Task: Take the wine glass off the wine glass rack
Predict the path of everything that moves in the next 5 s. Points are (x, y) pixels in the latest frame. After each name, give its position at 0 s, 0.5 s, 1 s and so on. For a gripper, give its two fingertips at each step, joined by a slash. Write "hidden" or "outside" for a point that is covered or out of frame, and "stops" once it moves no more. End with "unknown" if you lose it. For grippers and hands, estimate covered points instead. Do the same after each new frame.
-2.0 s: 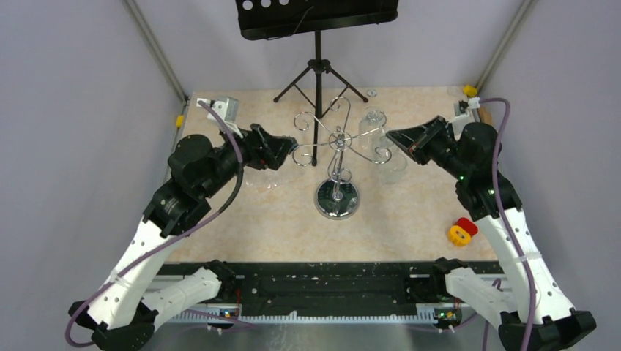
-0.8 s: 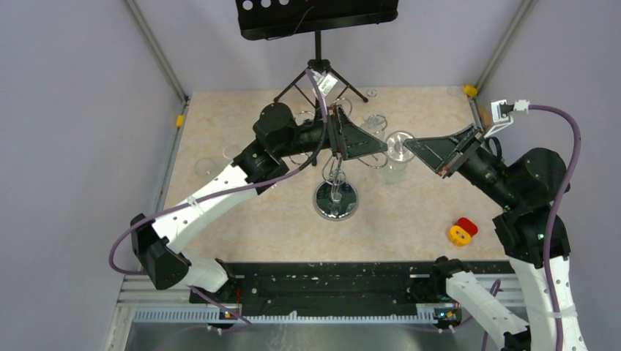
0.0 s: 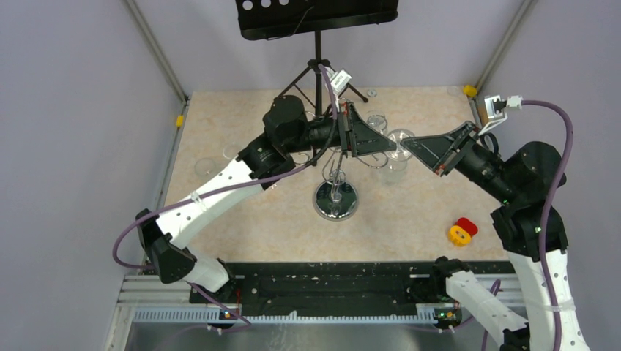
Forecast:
clear wine glass: (399, 146) (397, 144) (388, 135) (378, 124) (376, 124) (380, 127) (385, 129) (419, 100) (442, 90) (437, 135) (430, 167)
robot's left gripper: (396, 145)/(396, 145) (396, 146)/(396, 146) (379, 125)/(379, 125) (343, 121)/(343, 121) (344, 121)/(344, 121) (344, 124)/(344, 124) (348, 124)/(346, 123) (363, 122)/(342, 122) (343, 119)/(329, 122) (310, 129)/(307, 150) (296, 129)/(308, 147)
robot's right gripper: (401, 139)/(401, 139) (396, 131)/(401, 131) (428, 126)/(440, 123) (414, 138)/(417, 125) (406, 159)/(399, 135) (406, 161)/(400, 147) (400, 151)/(400, 151) (419, 127)/(419, 127) (437, 95)/(437, 95) (431, 134)/(432, 134) (421, 168)/(421, 168)

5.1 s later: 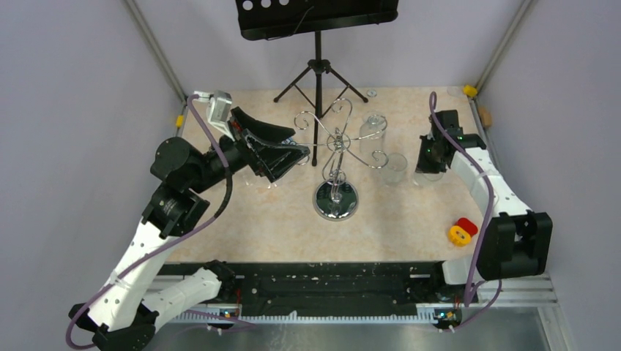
robot's left gripper: (295, 129)/(308, 147) (294, 130)/(308, 148) (292, 129)/(308, 146) (282, 123)/(300, 137) (273, 122)/(292, 134) (271, 120)/(290, 131) (271, 120)/(291, 131) stops
robot's right gripper: (419, 170)/(419, 170) (415, 173)/(418, 174) (413, 153)/(424, 155) (399, 111)/(408, 116) (381, 110)/(386, 113) (377, 109)/(381, 113) (374, 109)/(378, 112) (369, 113)/(372, 116) (375, 112)/(375, 112) (382, 113)/(382, 113) (376, 118)/(376, 118)

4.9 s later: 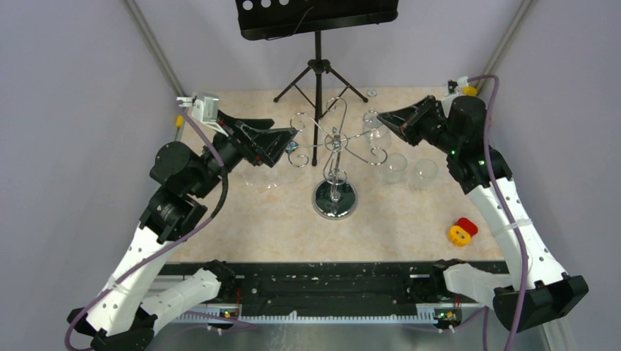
clear wine glass: (376, 130) (362, 132) (360, 117) (373, 103) (388, 103) (377, 116) (365, 122) (363, 122) (361, 122) (359, 122) (353, 117)
robot's left gripper: (274, 119)/(295, 128) (274, 120)/(295, 128) (272, 122)/(293, 130) (278, 124)/(298, 132) (305, 128)/(319, 140) (349, 125)/(353, 132) (356, 121)/(358, 124) (362, 122)/(363, 122) (364, 124)/(364, 124) (355, 126)/(355, 126) (332, 118)/(332, 118)
robot's right gripper: (379, 117)/(379, 117) (364, 119)/(364, 119) (361, 106)/(361, 106) (375, 96)/(375, 96) (398, 95)/(398, 95) (384, 119)/(384, 119) (371, 122)/(371, 122) (370, 120)/(370, 120) (370, 120)/(371, 120) (388, 112)/(399, 105) (381, 119)/(387, 109)

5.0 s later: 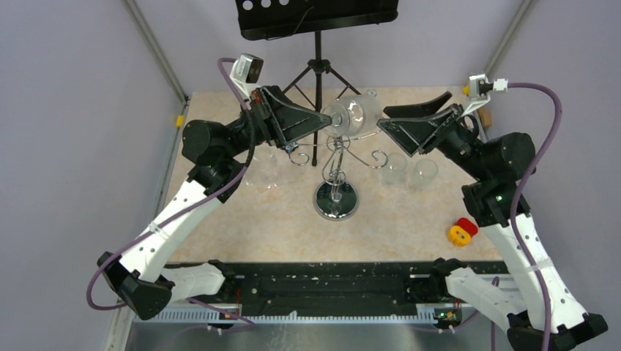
clear wine glass: (352, 116) (346, 117) (346, 119) (349, 127) (354, 124) (399, 73) hidden (460, 147) (454, 162) (449, 179) (449, 181)
robot's left gripper: (330, 118)/(330, 118) (315, 120)/(315, 120) (313, 122)/(313, 122) (316, 127)/(316, 127) (324, 122)/(304, 127) (307, 114)/(308, 122) (276, 116)/(298, 117) (257, 118)/(283, 119) (259, 123)/(285, 124) (266, 126)/(291, 129) (267, 127)/(292, 131)
robot's right gripper: (379, 120)/(384, 109) (392, 147)/(383, 128) (384, 150)/(371, 126) (374, 153)/(366, 140) (369, 143)/(369, 143) (400, 89)/(400, 89) (450, 107)/(450, 108) (454, 148)/(454, 148) (447, 160)/(447, 161) (442, 175)/(443, 175) (442, 177)/(448, 178)

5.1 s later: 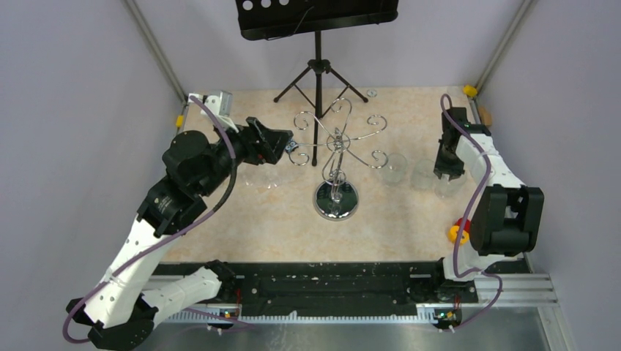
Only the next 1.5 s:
robot's left gripper: (266, 128)/(291, 131) (232, 138)/(263, 135) (183, 170)/(217, 162) (164, 184)/(197, 173)
robot's right gripper: (442, 177)/(448, 178) (453, 145)/(463, 148) (468, 134)/(494, 142) (513, 155)/(539, 169)

